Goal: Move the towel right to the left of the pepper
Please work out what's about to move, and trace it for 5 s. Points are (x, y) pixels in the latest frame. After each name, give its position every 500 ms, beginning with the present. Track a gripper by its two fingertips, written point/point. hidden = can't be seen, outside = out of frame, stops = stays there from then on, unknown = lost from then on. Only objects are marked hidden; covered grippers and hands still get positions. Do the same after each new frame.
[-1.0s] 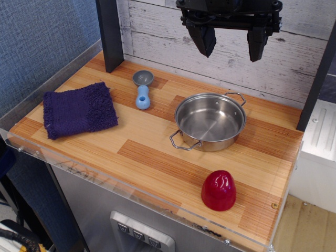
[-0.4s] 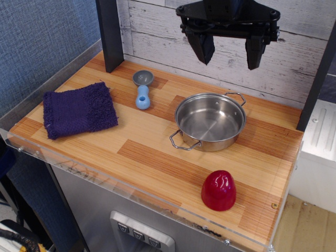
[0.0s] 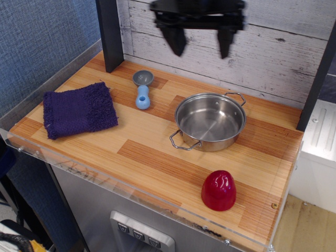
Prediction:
purple towel: (80, 111) (80, 111) (80, 111) (80, 111) (89, 107) (101, 103) (113, 99) (141, 107) (178, 123) (168, 149) (163, 156)
gray scoop with blue handle: (143, 89) (143, 89) (143, 89) (143, 89) (146, 89) (149, 88) (153, 87) (177, 91) (216, 97) stops
steel pot: (209, 122) (209, 122) (209, 122) (209, 122) (209, 122) (209, 122) (209, 122) (223, 126) (247, 132) (250, 133) (250, 133)
black robot gripper: (179, 56)/(224, 58) (130, 66)/(171, 66) (100, 91)/(138, 90) (72, 103)/(110, 100) (73, 105)/(111, 103) (82, 106)/(119, 103) (91, 106)/(127, 103) (116, 114)/(152, 114) (154, 127)/(188, 131) (141, 155)/(178, 160) (135, 163)/(173, 168)

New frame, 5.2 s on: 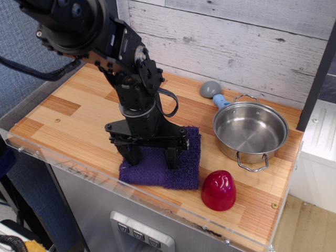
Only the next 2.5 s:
black robot gripper: (133, 165)/(172, 169) (127, 158)/(167, 160) (127, 135)/(168, 137) (126, 112)/(170, 113) (126, 107)/(170, 109) (126, 107)/(170, 109)

